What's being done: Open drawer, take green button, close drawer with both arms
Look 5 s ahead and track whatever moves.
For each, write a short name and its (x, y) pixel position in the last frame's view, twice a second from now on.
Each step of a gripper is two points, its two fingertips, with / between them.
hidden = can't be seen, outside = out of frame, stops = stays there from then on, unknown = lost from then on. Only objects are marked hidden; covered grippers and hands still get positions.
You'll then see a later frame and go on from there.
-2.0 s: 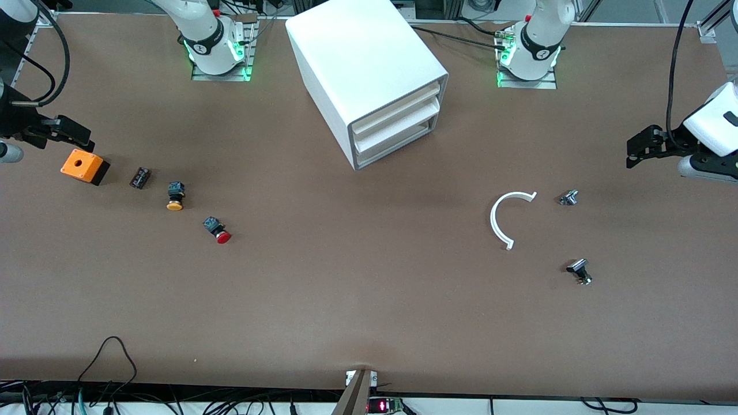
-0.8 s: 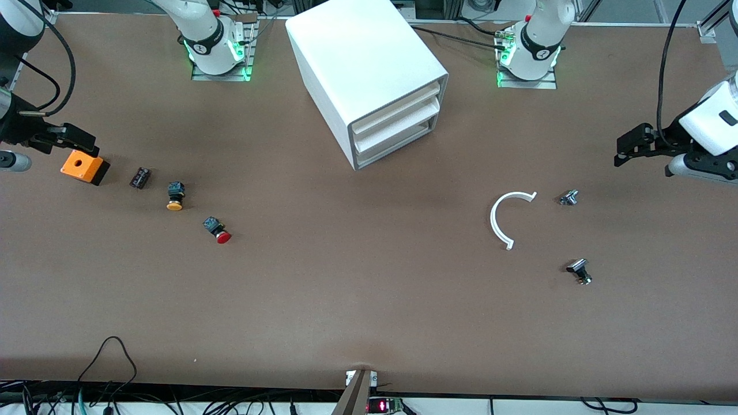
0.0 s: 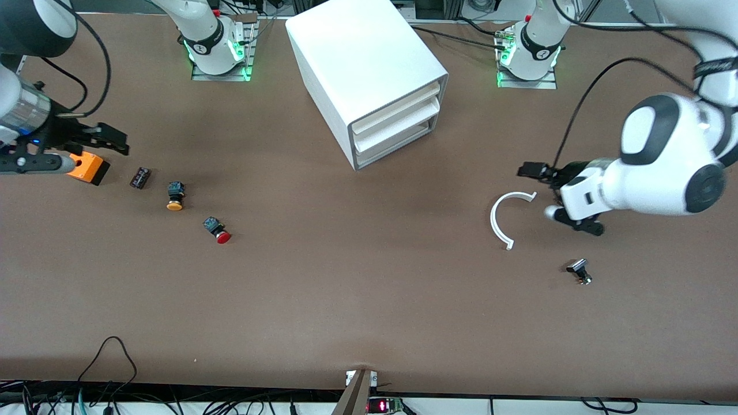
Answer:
white bottom drawer: (376, 115) (376, 115) (376, 115) (379, 119) (382, 122) (385, 126) (404, 150) (411, 159) stops
green push button: hidden hidden hidden hidden hidden (382, 130) (398, 156) (405, 166) hidden (405, 166) (405, 166)
robot's left gripper: (520, 172)/(550, 183) (461, 169)/(482, 179) (419, 151)/(436, 158) (400, 129)/(417, 135) (397, 123)/(411, 130) (408, 142)/(415, 145) (432, 179)/(435, 181) (437, 196)/(453, 201) (527, 215)/(549, 224) (608, 161)/(648, 175) (618, 154)/(663, 162)
robot's right gripper: (82, 152)/(124, 151) (127, 173)/(164, 167) (213, 181)/(250, 162) (251, 190)/(284, 162) (298, 196)/(326, 165) (295, 199)/(324, 168) (306, 202)/(333, 170) (362, 197)/(381, 165) (390, 195)/(401, 166) (400, 188)/(407, 158) (398, 181)/(403, 152)

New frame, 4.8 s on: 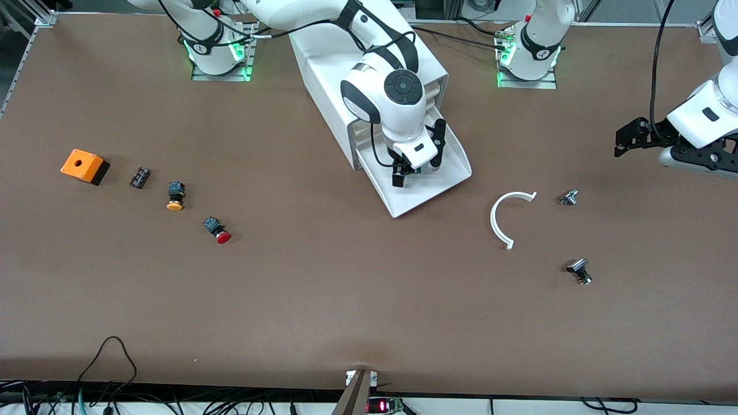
white bottom drawer: (411, 159) (411, 159) (411, 159) (411, 159) (411, 159) (411, 159) (411, 159) (411, 159) (411, 159) (404, 150) (386, 128)
green push button: (405, 166) (405, 166) (405, 166) (405, 166) (409, 165) (388, 182) (315, 224) (251, 251) (244, 249) stops
robot's left gripper: (617, 154)/(662, 162) (619, 155)/(665, 162) (620, 156)/(665, 161) (621, 156)/(667, 160) (621, 153)/(667, 158) (615, 156)/(660, 162) (578, 173)/(616, 182) (510, 211)/(542, 211) (444, 216)/(472, 211) (425, 196)/(453, 192) (407, 167)/(435, 167)
robot's right gripper: (399, 183)/(404, 154) (397, 181)/(400, 152) (396, 181)/(400, 152) (396, 182)/(398, 159) (399, 179)/(399, 166) (402, 177)/(404, 164) (279, 236)/(291, 223) (222, 249)/(238, 241) (232, 239)/(247, 236) stops

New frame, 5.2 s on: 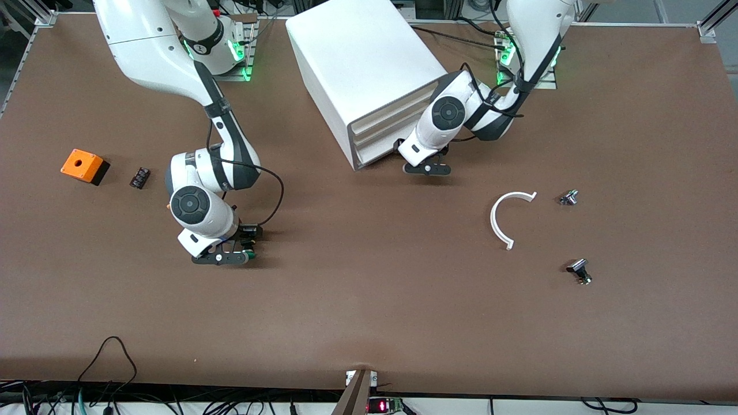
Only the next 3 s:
robot's left gripper: (402, 153)/(430, 154) (403, 148)/(431, 150) (445, 194)/(474, 189) (530, 190)/(565, 185) (609, 153)/(654, 149) (608, 161)/(654, 156) (607, 159)/(653, 155)
robot's right gripper: (224, 236)/(251, 237) (214, 244)/(247, 246) (187, 237)/(220, 245) (114, 222)/(147, 233) (21, 183)/(66, 189) outside/(42, 163) (7, 141)/(53, 147)

